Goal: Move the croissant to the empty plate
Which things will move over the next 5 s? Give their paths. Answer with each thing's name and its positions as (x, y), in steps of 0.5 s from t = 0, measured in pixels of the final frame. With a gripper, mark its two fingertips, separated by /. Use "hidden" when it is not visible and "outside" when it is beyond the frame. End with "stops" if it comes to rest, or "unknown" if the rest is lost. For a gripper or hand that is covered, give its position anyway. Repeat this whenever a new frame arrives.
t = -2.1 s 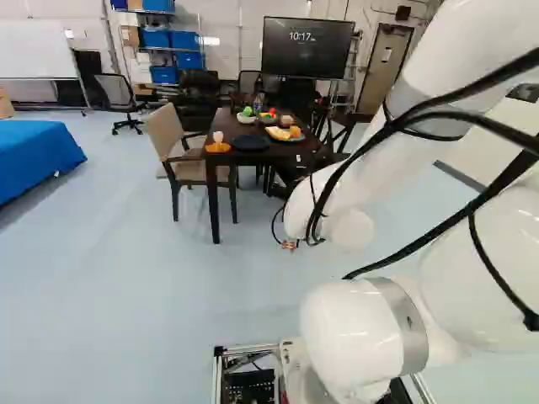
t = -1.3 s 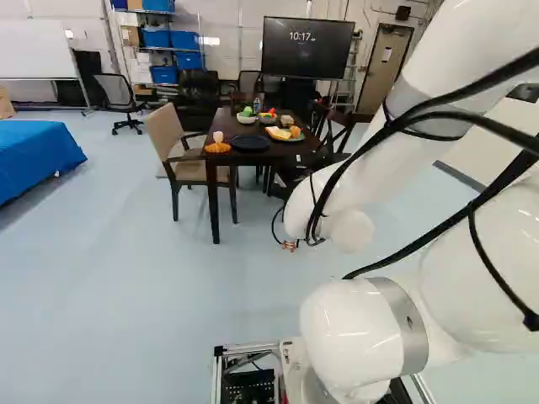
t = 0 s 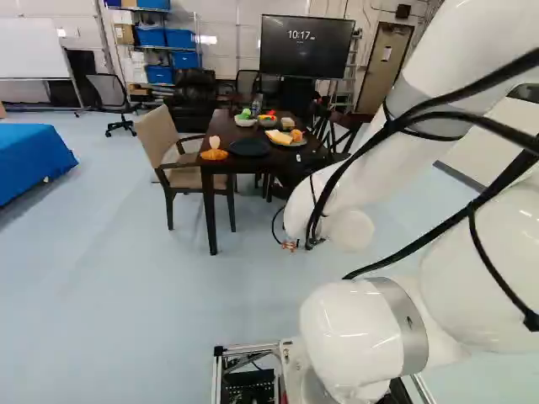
golden croissant: (214, 155) (217, 161) (224, 167) (236, 175) (239, 184) stops
robot's right gripper: (278, 185)/(315, 185) (278, 185)/(315, 185) (278, 185)/(315, 185) (278, 185)/(315, 185) (278, 185)/(315, 185) (278, 185)/(315, 185) (278, 184)/(315, 183) (273, 178)/(309, 177) (269, 182)/(305, 180) (263, 184)/(299, 181) (256, 184)/(291, 181)

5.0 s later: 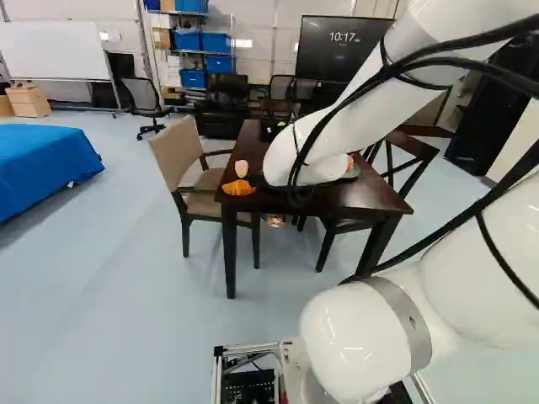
robot's right gripper: (256, 184)/(291, 181) (247, 182)/(281, 177) (247, 180)/(282, 175) (244, 181)/(279, 176) (237, 180)/(273, 173) (232, 181)/(268, 175) (233, 181)/(267, 175) (231, 180)/(263, 172) (232, 179)/(259, 166) (236, 184)/(256, 167) (236, 188)/(247, 168)

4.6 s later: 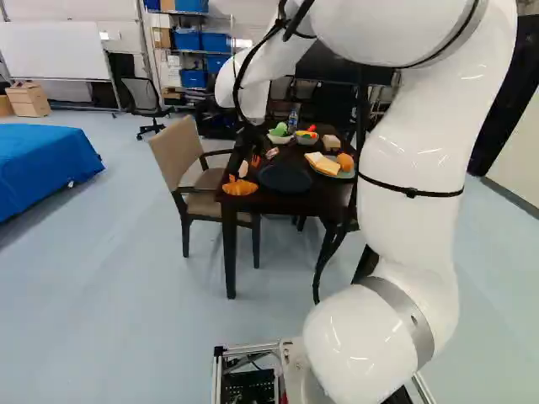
robot's right gripper: (236, 185)/(255, 167) (235, 189)/(245, 168) (236, 189)/(240, 169) (235, 185)/(239, 167) (237, 190)/(241, 172) (239, 193)/(243, 174) (240, 199)/(244, 180) (240, 199)/(244, 179) (240, 199)/(244, 182) (240, 197)/(243, 185) (241, 196)/(243, 187)

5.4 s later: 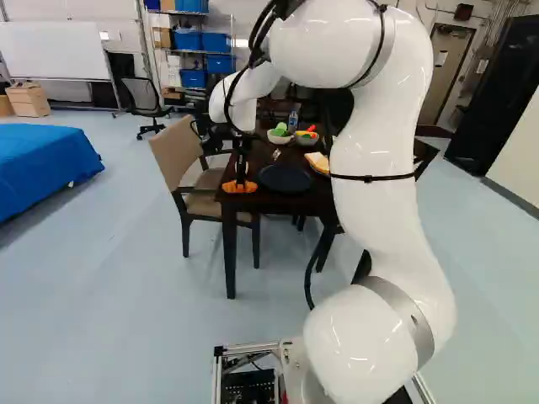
golden croissant: (240, 187) (241, 182) (242, 178) (254, 167) (266, 163) (276, 162) (283, 163) (285, 170) (287, 175) stops
robot's right gripper: (241, 194)/(242, 188) (241, 193)/(242, 188) (243, 185)/(244, 179) (254, 174)/(255, 169) (267, 171)/(269, 166) (277, 168)/(279, 163) (281, 169)/(284, 164) (285, 175)/(287, 171) (287, 180)/(289, 176) (285, 181)/(291, 170) (285, 176)/(293, 162)

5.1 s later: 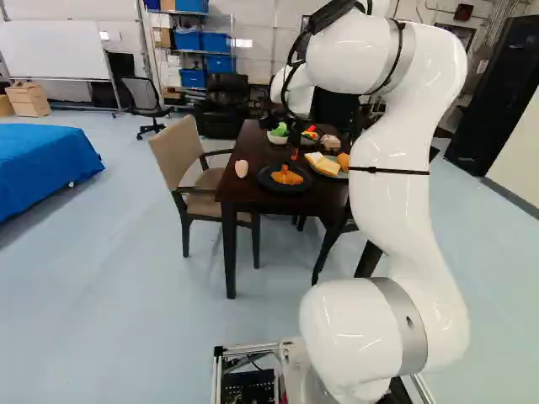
robot's right gripper: (285, 175)/(293, 160) (287, 170)/(296, 155) (289, 164)/(298, 151) (290, 161)/(299, 147) (289, 163)/(299, 148) (287, 165)/(299, 150) (284, 169)/(300, 152) (281, 173)/(301, 156) (278, 177)/(304, 162) (277, 180)/(306, 168) (276, 182)/(309, 174)

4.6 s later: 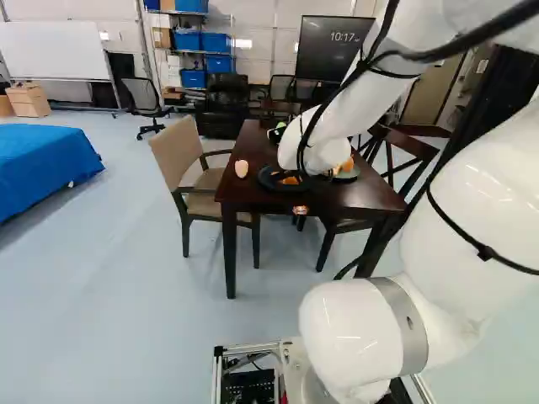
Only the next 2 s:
robot's right gripper: (276, 180)/(307, 170) (277, 182)/(310, 176) (277, 184)/(312, 180) (278, 185)/(314, 184) (278, 185)/(315, 185)

